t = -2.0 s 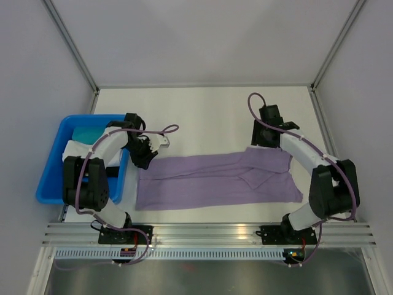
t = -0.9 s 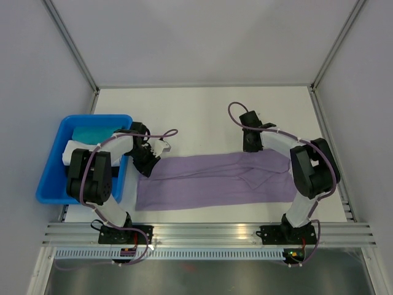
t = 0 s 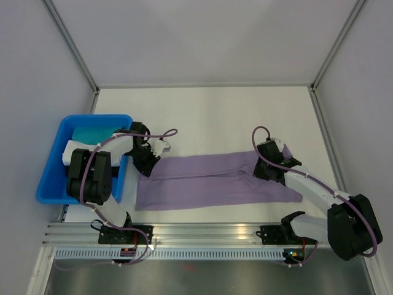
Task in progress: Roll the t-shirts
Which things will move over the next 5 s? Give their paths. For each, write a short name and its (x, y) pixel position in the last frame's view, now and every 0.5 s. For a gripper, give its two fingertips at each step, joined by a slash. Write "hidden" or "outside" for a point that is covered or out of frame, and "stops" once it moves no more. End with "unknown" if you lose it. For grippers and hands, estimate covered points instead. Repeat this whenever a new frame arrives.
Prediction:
purple t-shirt: (218, 180) (217, 182) (217, 184) (217, 185) (218, 179) (218, 171) (217, 163) stops
robot's left gripper: (148, 173)/(149, 175) (148, 173)/(150, 175) (149, 172)/(150, 174) (151, 168)/(152, 170) (152, 167)/(154, 169) (151, 150)/(153, 152) (159, 138)/(163, 144) (223, 156)/(222, 164) (256, 164)/(254, 171) (254, 170)/(254, 171) (254, 171)/(254, 171)
robot's right gripper: (256, 174)/(256, 174) (254, 187)/(254, 187) (255, 194)/(256, 194) (256, 156)/(266, 159) (283, 167)/(283, 167) (279, 143)/(279, 143) (278, 145)/(286, 149) (283, 155)/(289, 159) (280, 159)/(286, 163) (283, 157)/(289, 160) (285, 157)/(287, 158)

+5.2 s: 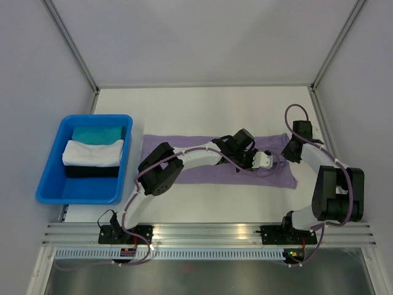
purple t-shirt: (217, 160) (217, 162) (217, 163) (217, 163) (217, 159) (217, 155) stops
robot's left gripper: (254, 171)/(254, 171) (250, 169)/(250, 169) (243, 175)/(242, 181) (227, 156)/(227, 163) (187, 142)/(190, 147) (186, 139)/(189, 143) stops
robot's right gripper: (287, 157)/(287, 157) (288, 161)/(288, 161) (285, 170)/(289, 172) (284, 147)/(284, 147) (281, 139)/(281, 139) (283, 130)/(283, 130) (282, 127)/(287, 129) (280, 129)/(283, 131) (283, 127)/(283, 127) (282, 122)/(286, 123) (281, 133)/(285, 135)

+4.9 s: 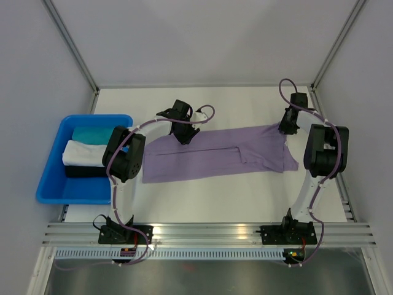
purple t-shirt: (218, 152) (218, 152) (218, 151) (218, 151) (218, 151) (217, 151) (216, 149) (213, 140) (213, 140) (211, 140) (213, 152)
robot's left gripper: (186, 139)/(189, 143) (186, 139)/(189, 143) (186, 139)/(189, 143) (186, 139)/(189, 143) (183, 141)/(186, 145) (175, 140)/(178, 145) (164, 146)/(168, 150) (160, 149)/(165, 154) (153, 153)/(157, 157) (160, 168)/(161, 170) (172, 201)/(173, 204)
robot's right gripper: (282, 131)/(285, 133) (283, 134)/(283, 134) (286, 126)/(286, 126) (285, 126)/(291, 128) (249, 155)/(249, 155) (252, 154)/(252, 154) (278, 158)/(278, 158) (272, 120)/(273, 121) (274, 122)/(278, 125) (263, 108)/(264, 110) (256, 108)/(261, 111)

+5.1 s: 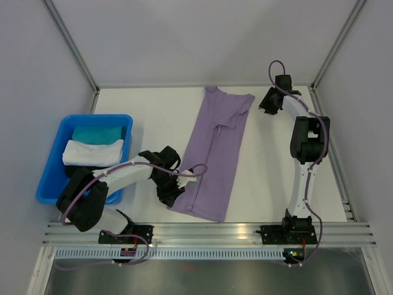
purple t-shirt: (214, 154) (214, 154) (214, 154) (217, 154) (220, 154) (220, 154) (220, 154) (220, 154) (220, 154) (220, 154) (220, 149)
robot's left gripper: (171, 202)/(172, 206) (176, 182)/(177, 187) (169, 184)/(171, 189) (169, 185)/(171, 191) (172, 179)/(173, 187) (182, 189)/(175, 206) (187, 203)/(179, 217) (194, 205)/(184, 216) (190, 208)/(187, 212) (196, 202)/(196, 202) (191, 194)/(191, 194)
robot's right gripper: (260, 109)/(265, 112) (233, 166)/(240, 167) (223, 201)/(229, 202) (234, 198)/(234, 198) (232, 175)/(245, 176) (235, 159)/(251, 149) (244, 200)/(244, 188) (249, 221)/(242, 211) (242, 220)/(241, 219) (240, 215)/(240, 215) (241, 205)/(241, 205)

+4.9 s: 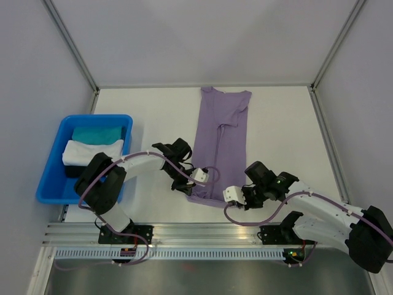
robot's left gripper: (191, 195)/(191, 195) (191, 192)/(191, 192) (192, 190)/(192, 190) (191, 180)/(189, 188) (192, 190)/(191, 196) (194, 189)/(194, 190) (194, 187)/(194, 189) (194, 170)/(193, 179) (191, 193)/(188, 204) (193, 197)/(193, 197) (194, 193)/(194, 193)
robot's right gripper: (242, 206)/(242, 206) (242, 196)/(242, 192) (238, 165)/(244, 160) (237, 185)/(242, 185) (234, 192)/(239, 192) (240, 195)/(241, 195) (241, 196)/(241, 196) (240, 194)/(240, 194) (240, 193)/(240, 193) (238, 191)/(243, 192) (228, 162)/(235, 155)

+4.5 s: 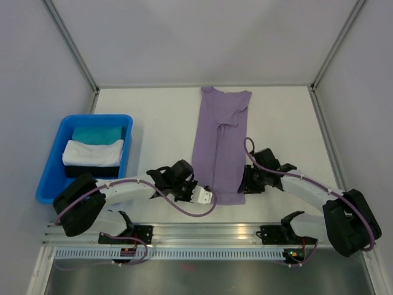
robot's left gripper: (193, 197)/(193, 197) (194, 193)/(194, 193) (191, 197)/(191, 197) (190, 197)/(190, 197) (187, 201)/(187, 201) (189, 191)/(189, 191) (188, 189)/(188, 189) (189, 188)/(189, 188) (190, 185)/(190, 186) (192, 174)/(191, 184) (191, 191)/(188, 203)
robot's right gripper: (238, 191)/(243, 192) (228, 162)/(235, 156) (234, 210)/(233, 199) (232, 208)/(231, 203) (236, 204)/(236, 204) (238, 198)/(238, 192) (231, 173)/(235, 167) (235, 192)/(242, 191) (239, 191)/(239, 191) stops

